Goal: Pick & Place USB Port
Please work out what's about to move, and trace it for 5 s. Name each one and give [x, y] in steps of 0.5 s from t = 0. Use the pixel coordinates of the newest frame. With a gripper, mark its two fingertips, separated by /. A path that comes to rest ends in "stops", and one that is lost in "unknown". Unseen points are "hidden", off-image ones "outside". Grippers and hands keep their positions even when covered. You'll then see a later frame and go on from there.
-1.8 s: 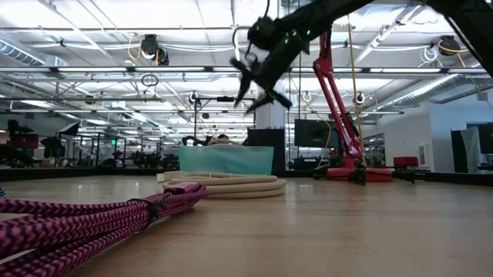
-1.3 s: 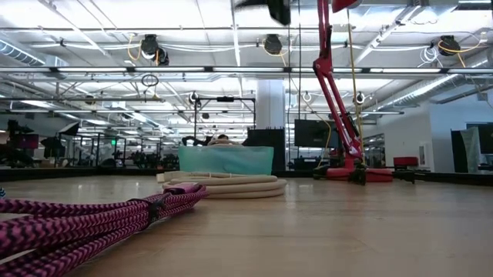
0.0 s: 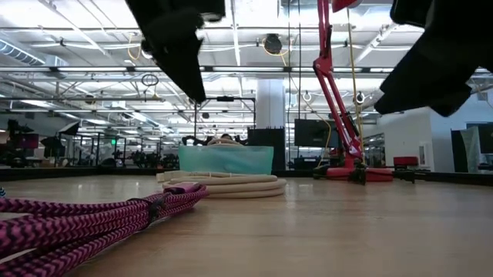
beige coiled cable: [223, 185] [223, 185] [191, 182] [128, 173] [157, 162] [170, 157] [176, 156] [192, 153] [198, 152] [195, 153] [193, 180]
robot's left gripper: [198, 97]/[204, 99] [202, 148]/[227, 140] [160, 202]/[177, 203] [101, 182]/[98, 183] [99, 166]/[89, 168] [122, 129]/[119, 130] [112, 130]/[106, 130] [167, 117]/[154, 121] [158, 121]/[145, 125] [149, 126]/[135, 130] [159, 126]/[138, 134]
robot's right gripper: [377, 75]/[374, 94] [384, 71]/[380, 95] [384, 67]/[379, 91] [378, 53]/[373, 78] [371, 55]/[366, 79] [370, 59]/[366, 82] [362, 65]/[359, 86] stops

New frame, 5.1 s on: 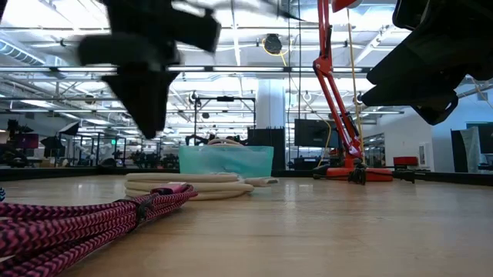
beige coiled cable: [193, 186] [193, 186] [193, 186] [193, 186] [190, 186] [185, 185] [183, 184] [210, 109] [224, 87] [225, 128] [232, 141]
robot's left gripper: [159, 128]/[149, 136] [156, 175]/[178, 173] [121, 157]/[143, 161] [137, 159]/[165, 162] [135, 165]/[163, 171] [125, 190]/[152, 195] [145, 186]/[149, 186] [195, 76]/[198, 74] [204, 97]/[206, 96] [219, 123]/[221, 123] [222, 144]/[223, 144]
robot's right gripper: [363, 66]/[361, 87] [374, 61]/[369, 84] [373, 60]/[369, 83] [374, 59]/[369, 82] [375, 59]/[370, 82] [375, 59]/[370, 82] [377, 59]/[371, 83] [375, 59]/[370, 82] [369, 64]/[365, 86] [351, 80]/[350, 97] [355, 89]/[354, 105]

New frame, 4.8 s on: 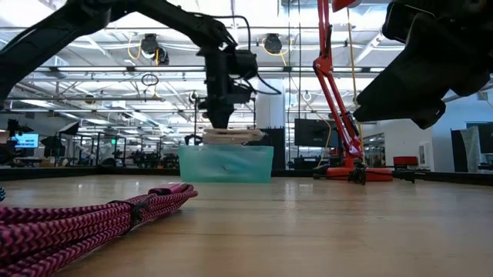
beige coiled cable: [232, 137] [231, 146] [231, 149] stops
robot's left gripper: [222, 135]/[223, 135] [223, 151]/[225, 151] [221, 155]/[222, 156] [219, 157]/[221, 158] [216, 154]/[218, 155] [213, 146]/[218, 150] [214, 141]/[219, 148] [219, 112]/[226, 116] [229, 110]/[235, 110] [234, 129]/[234, 129] [240, 144]/[240, 144]
robot's right gripper: [355, 89]/[354, 105] [355, 89]/[354, 104] [355, 89]/[354, 104] [355, 89]/[354, 105] [355, 89]/[354, 104] [357, 91]/[355, 107] [357, 92]/[356, 107] [359, 97]/[358, 111] [361, 98]/[360, 113] [369, 96]/[367, 112] [371, 96]/[369, 112]

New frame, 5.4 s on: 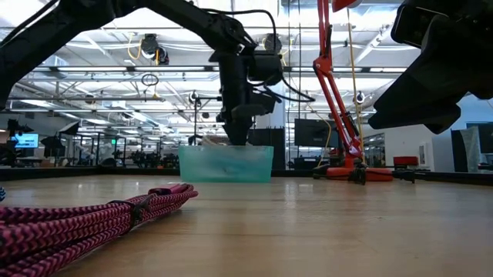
beige coiled cable: [232, 151] [232, 148] [232, 151] [231, 153] [231, 155] [231, 155] [231, 153] [230, 151] [230, 150] [227, 146] [225, 142]
robot's left gripper: [239, 153]/[239, 153] [241, 157]/[241, 157] [251, 144]/[251, 144] [241, 136]/[241, 136] [234, 140]/[234, 140] [231, 136]/[231, 136] [238, 135]/[238, 135] [233, 146]/[233, 146] [233, 154]/[233, 154] [232, 169]/[232, 169] [232, 171]/[232, 171]
robot's right gripper: [372, 96]/[369, 112] [372, 96]/[369, 112] [372, 96]/[369, 112] [373, 98]/[370, 114] [377, 101]/[373, 116] [382, 122]/[381, 136] [381, 119]/[379, 134] [377, 120]/[376, 134] [373, 122]/[372, 136] [373, 123]/[372, 136] [367, 124]/[367, 137]

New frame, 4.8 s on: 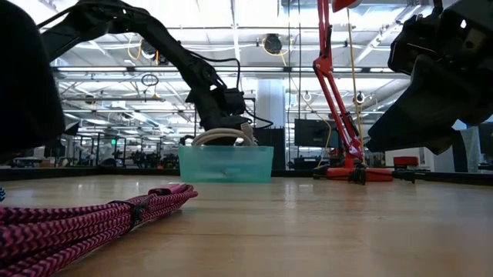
beige coiled cable: [225, 142] [224, 149] [224, 155] stops
teal braided USB cable: [2, 193] [2, 193] [2, 193] [2, 193] [2, 193] [2, 193] [2, 193] [2, 193] [2, 193] [10, 191] [35, 179]
robot's left gripper: [232, 171]/[232, 171] [228, 160]/[228, 160] [229, 145]/[229, 145] [226, 69]/[226, 69] outside outside outside outside outside outside outside
robot's right gripper: [368, 124]/[368, 137] [367, 123]/[367, 136] [369, 123]/[368, 137] [368, 123]/[368, 136] [370, 110]/[368, 126] [367, 80]/[364, 101] [357, 70]/[353, 91] [354, 67]/[349, 88] [354, 65]/[349, 87] [354, 66]/[349, 88] [358, 64]/[352, 87]

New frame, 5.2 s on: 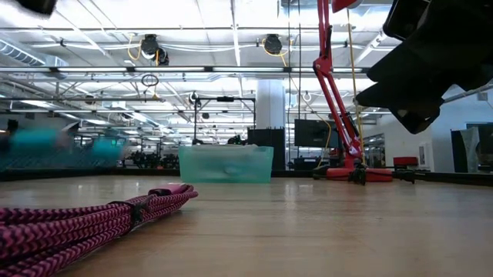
robot's right gripper: [362, 63]/[354, 86] [378, 34]/[363, 64] [380, 47]/[366, 74] outside outside outside outside outside outside outside outside

